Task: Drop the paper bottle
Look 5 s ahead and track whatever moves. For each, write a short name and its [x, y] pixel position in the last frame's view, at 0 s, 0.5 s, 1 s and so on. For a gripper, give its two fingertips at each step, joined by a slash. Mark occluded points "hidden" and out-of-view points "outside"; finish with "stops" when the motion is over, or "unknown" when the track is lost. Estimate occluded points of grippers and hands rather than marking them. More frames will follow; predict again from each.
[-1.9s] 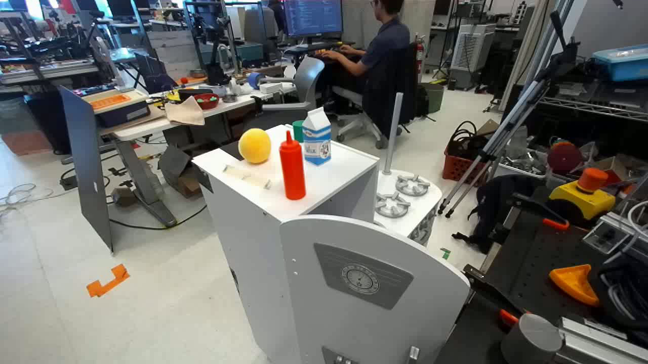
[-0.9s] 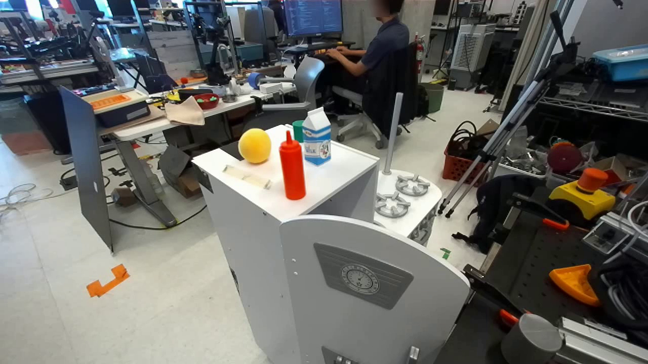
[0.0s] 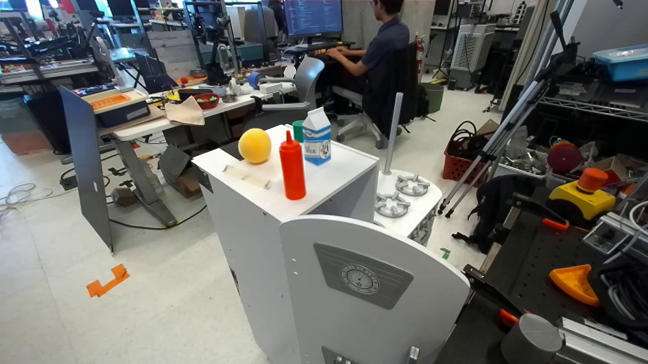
blue and white milk carton: [317, 138] [317, 138] [317, 138] [317, 138] [317, 138] [317, 138] [315, 138] [310, 139] [306, 138] [304, 137] [298, 132]
gripper: outside [374, 1]/[324, 0] [325, 53]/[277, 52] [323, 82]/[278, 85] [329, 102]/[285, 109] [339, 127]/[297, 137] [325, 139]/[304, 143] [319, 139]/[299, 143] [314, 138]/[293, 142] stops

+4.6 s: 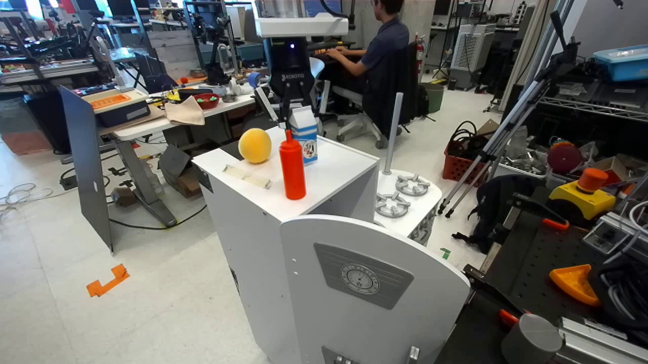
blue and white milk carton: [304, 136] [297, 131] [290, 125] [236, 53] [213, 2] [237, 13] [262, 23] [264, 51] [269, 70] [277, 83] [288, 95]
yellow ball: [255, 146] [255, 146] [255, 146] [226, 158] stops
gripper: [313, 138]/[293, 142] [312, 136]/[292, 140] [297, 128]/[277, 131] [248, 61]/[219, 55] outside outside [279, 36]/[252, 33] [280, 63]/[258, 59] [280, 79]/[262, 75] [287, 92]/[272, 89] [294, 102]/[283, 98]

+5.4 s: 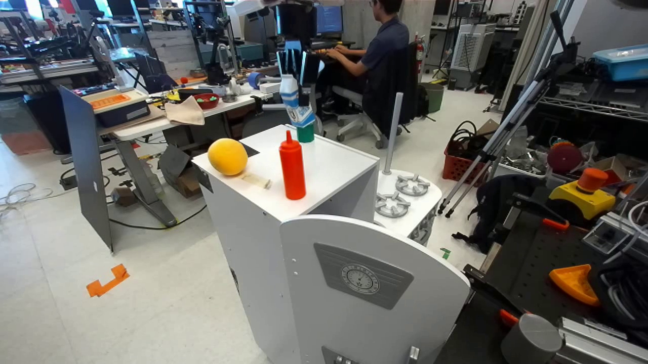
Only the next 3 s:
blue and white milk carton: [296, 103] [317, 113] [331, 120] [332, 123] [327, 124] [318, 136] [302, 154]
gripper: [305, 106]/[296, 103] [317, 112]/[309, 111] [354, 120]/[347, 125] [348, 123]/[343, 126] [333, 124]/[329, 125] [325, 124]/[321, 124] [316, 118]/[310, 117]

